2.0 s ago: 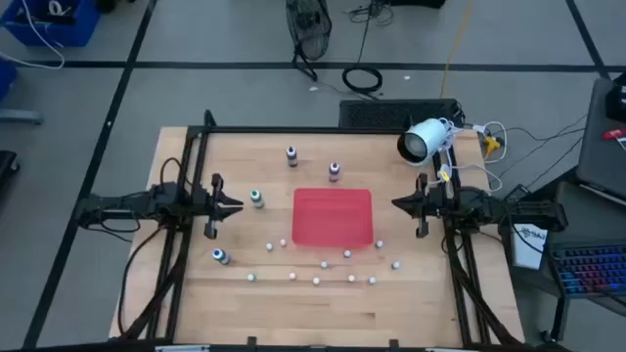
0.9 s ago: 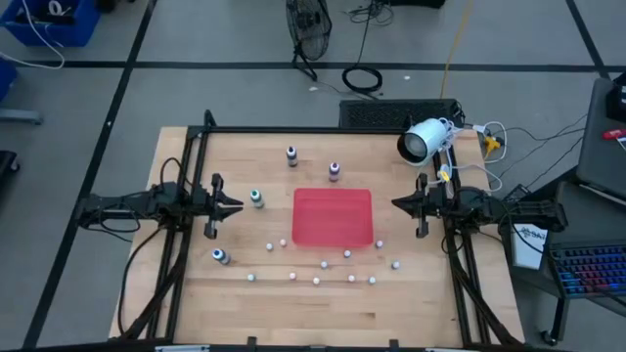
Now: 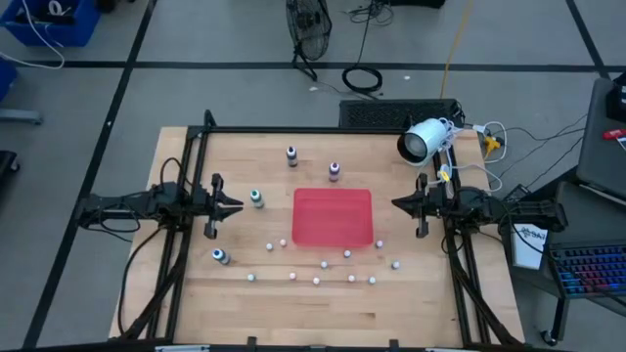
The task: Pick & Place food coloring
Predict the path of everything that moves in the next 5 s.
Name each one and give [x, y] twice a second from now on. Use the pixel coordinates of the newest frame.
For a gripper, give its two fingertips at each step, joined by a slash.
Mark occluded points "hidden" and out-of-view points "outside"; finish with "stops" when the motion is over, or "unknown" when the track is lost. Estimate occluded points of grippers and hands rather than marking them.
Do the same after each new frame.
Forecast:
robot's right gripper: [394, 200]/[394, 200] [396, 201]/[396, 201] [395, 196]/[395, 196] [403, 205]/[402, 205] [396, 245]/[396, 245] [407, 267]/[410, 263] [395, 269]/[402, 260] [392, 268]/[398, 259] stops

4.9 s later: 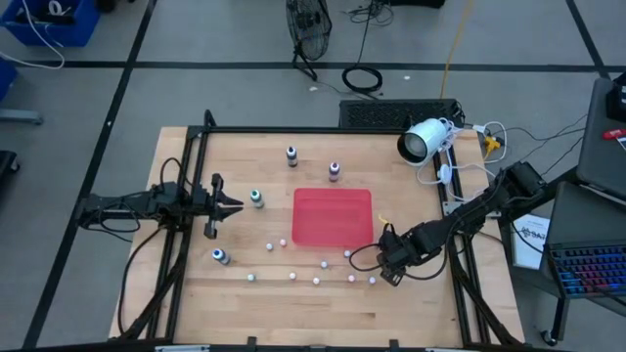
robot's right gripper: [391, 267]/[397, 259] [393, 265]/[395, 261] [385, 264]/[386, 261] [344, 224]/[344, 221] [337, 205]/[337, 202] [346, 205]/[346, 202] [351, 208]/[352, 205] [351, 205]/[354, 198] [389, 224]/[393, 218] [379, 242]/[383, 233] [375, 246]/[378, 236]

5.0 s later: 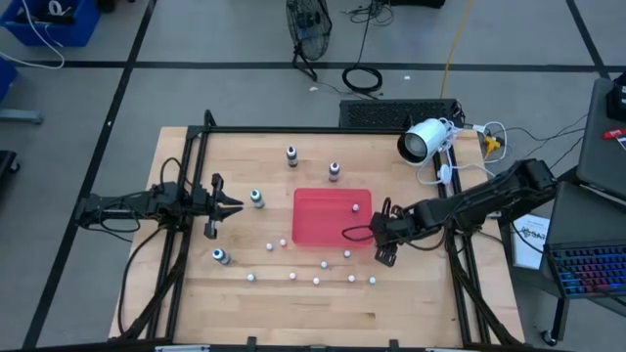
robot's right gripper: [375, 246]/[378, 236] [375, 248]/[378, 239] [375, 248]/[377, 241] [375, 245]/[376, 242] [386, 238]/[387, 235] [351, 219]/[352, 216] [348, 232]/[348, 229] [352, 233]/[352, 230] [352, 235]/[352, 228] [353, 236]/[354, 230] [385, 314]/[379, 309]

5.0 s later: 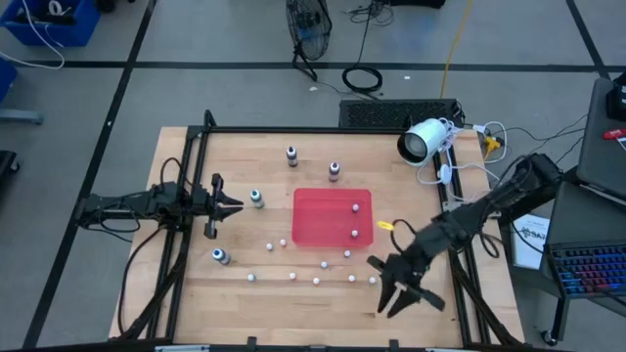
robot's right gripper: [385, 314]/[379, 309] [375, 337]/[374, 335] [384, 313]/[384, 313] [373, 290]/[375, 280] [372, 283]/[374, 273] [373, 285]/[374, 275] [369, 283]/[371, 273] [367, 284]/[369, 274] [369, 282]/[370, 277] [365, 281]/[366, 277] [334, 218]/[335, 215]

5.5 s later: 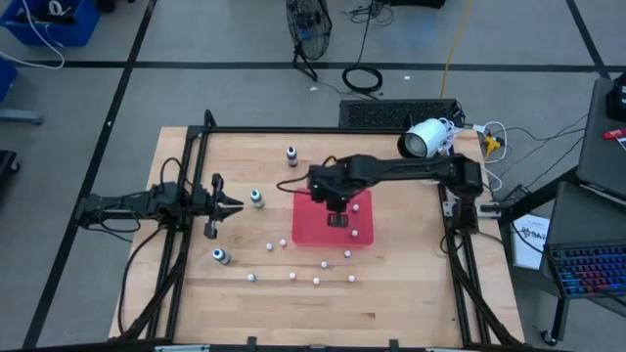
robot's left gripper: [245, 205]/[244, 209] [245, 205]/[244, 209] [245, 205]/[244, 209] [245, 205]/[244, 209] [245, 205]/[244, 209] [245, 205]/[244, 209] [244, 204]/[244, 208] [243, 203]/[243, 207] [243, 200]/[243, 204] [249, 200]/[248, 204] [252, 191]/[260, 205]
robot's right gripper: [331, 205]/[331, 202] [338, 209]/[338, 207] [337, 211]/[337, 205] [348, 193]/[350, 188] [405, 175]/[406, 171] [413, 190]/[410, 184] [414, 213]/[410, 206] [398, 197]/[398, 190] [392, 198]/[392, 192] stops

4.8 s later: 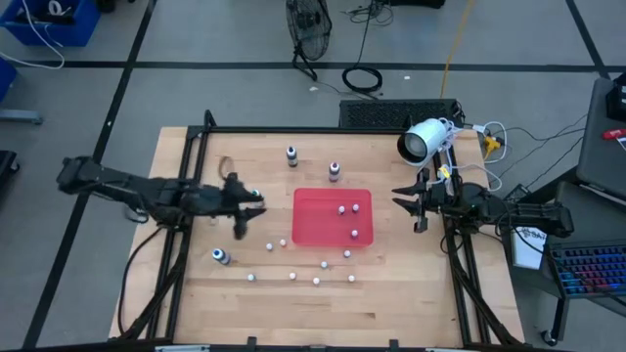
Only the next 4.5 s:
robot's left gripper: [266, 198]/[269, 209] [250, 187]/[259, 198] [249, 182]/[258, 192] [253, 193]/[261, 204] stops

